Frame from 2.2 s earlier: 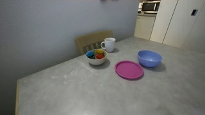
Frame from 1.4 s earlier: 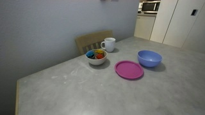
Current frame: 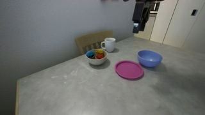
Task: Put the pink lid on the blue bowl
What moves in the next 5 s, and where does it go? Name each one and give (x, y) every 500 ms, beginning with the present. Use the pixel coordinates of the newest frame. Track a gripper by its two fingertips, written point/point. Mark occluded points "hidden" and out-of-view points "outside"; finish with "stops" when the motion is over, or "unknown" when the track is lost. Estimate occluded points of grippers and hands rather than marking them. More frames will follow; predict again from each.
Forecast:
gripper: (141, 30)/(136, 33) (131, 42)/(124, 45) (125, 56)/(113, 58) (124, 56)/(111, 58) (128, 64)/(115, 68) (129, 70)/(116, 76) (134, 65)/(121, 73) (125, 64)/(113, 71) (123, 64)/(111, 71) (124, 66)/(112, 71) (120, 69)/(113, 71)

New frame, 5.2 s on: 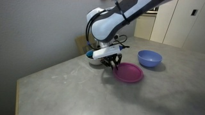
pink lid: (128, 73) (127, 72) (126, 72) (134, 69) (146, 58) (146, 50) (142, 57) (150, 60) (153, 57) (154, 54) (154, 53)
blue bowl: (150, 58) (150, 58) (150, 58) (150, 58) (150, 58) (150, 58) (150, 58) (154, 58) stops
gripper: (117, 69)/(114, 70) (115, 70)/(113, 70) (113, 71)/(112, 71) (120, 71)/(118, 72) (130, 62)/(129, 63) (132, 53)/(131, 55) (127, 58)/(126, 59) (136, 61)/(135, 62) (140, 57)/(139, 58) (139, 53)/(138, 53) (141, 52)/(140, 52)

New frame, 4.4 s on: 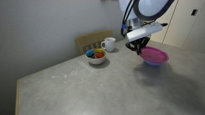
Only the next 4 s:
gripper: (140, 54)/(138, 54) (141, 52)/(140, 52) (144, 52)/(142, 52) (144, 54)/(143, 55) (143, 55)/(142, 56) (144, 55)/(141, 56) (148, 54)/(140, 59) (155, 48)/(144, 55) (159, 43)/(150, 50)

